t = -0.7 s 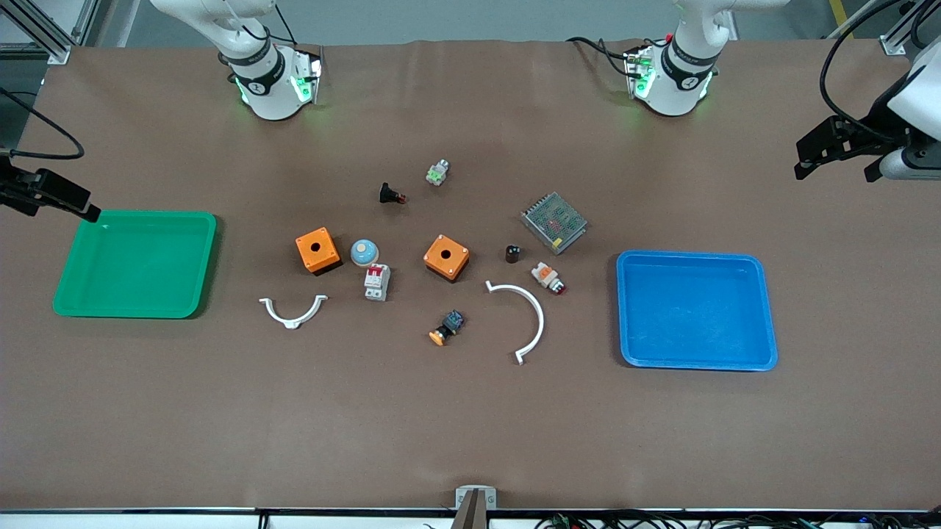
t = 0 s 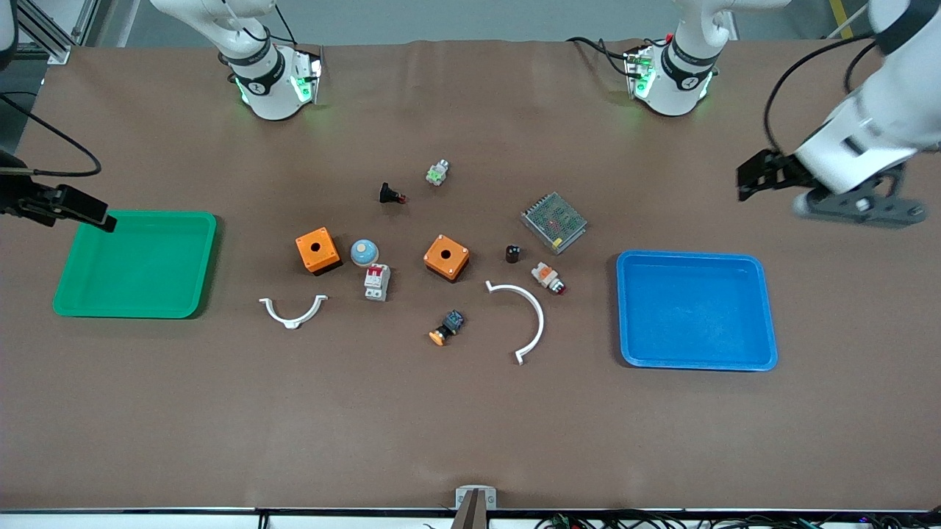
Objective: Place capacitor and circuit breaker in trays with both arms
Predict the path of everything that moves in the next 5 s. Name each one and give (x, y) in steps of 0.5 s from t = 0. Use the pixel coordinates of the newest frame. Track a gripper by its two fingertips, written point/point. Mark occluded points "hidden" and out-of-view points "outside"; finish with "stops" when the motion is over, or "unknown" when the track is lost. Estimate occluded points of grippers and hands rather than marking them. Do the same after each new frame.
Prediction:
white circuit breaker with red switch: (378, 282) (378, 282) (378, 282) (378, 282) (378, 282) (378, 282) (378, 282) (358, 277) (296, 259) (181, 240) (113, 242)
small black capacitor: (513, 253) (513, 253) hidden hidden hidden hidden hidden hidden (595, 284) (662, 304) (687, 314)
robot's left gripper: (742, 197)/(802, 204) (598, 254)/(648, 260) (522, 271)/(564, 269) (501, 265)/(534, 260) (504, 262)/(530, 257) (501, 260)/(525, 255) (504, 258)/(521, 255) (509, 268)/(523, 265) (589, 289)/(604, 285) (668, 308)/(682, 303) (689, 318)/(703, 314)
robot's right gripper: (58, 221)/(113, 226) (143, 238)/(196, 240) (248, 250)/(297, 250) (327, 266)/(370, 266) (344, 276)/(384, 276) (351, 279)/(390, 279) (362, 279)/(388, 280) (366, 278)/(382, 279) (293, 257)/(311, 259) (159, 237)/(179, 238) (90, 240)/(109, 239)

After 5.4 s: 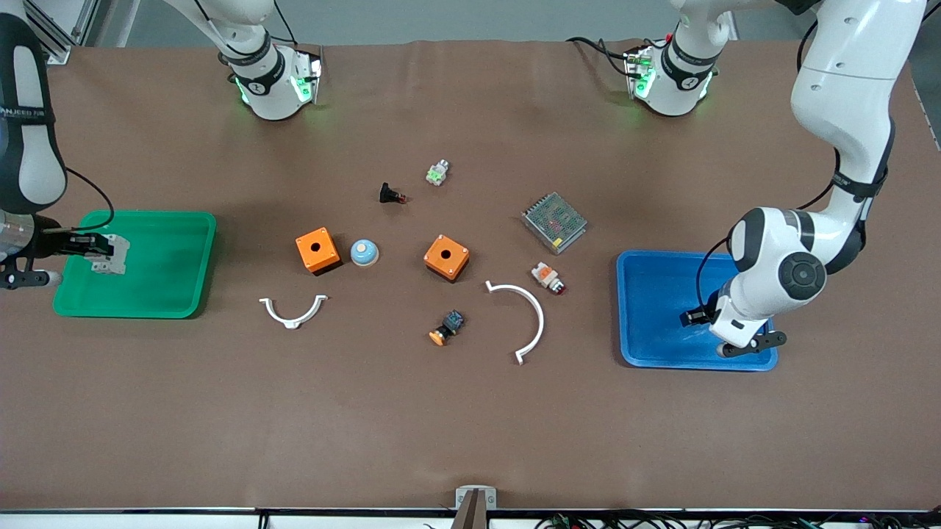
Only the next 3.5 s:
white circuit breaker with red switch: (109, 254) (120, 262) (130, 269) stops
robot's left gripper: (688, 323)/(711, 317) (735, 317)/(784, 312) (789, 236)/(852, 234) (787, 177)/(851, 177) (791, 171)/(853, 172) (779, 170)/(841, 172) (775, 179)/(838, 182) (778, 181)/(841, 183)
robot's right gripper: (92, 252)/(110, 251) (104, 267)/(120, 266) (116, 268)/(132, 267) (100, 270)/(134, 267) (89, 259)/(136, 258) (98, 233)/(151, 234) (68, 212)/(124, 213) (33, 211)/(93, 213)

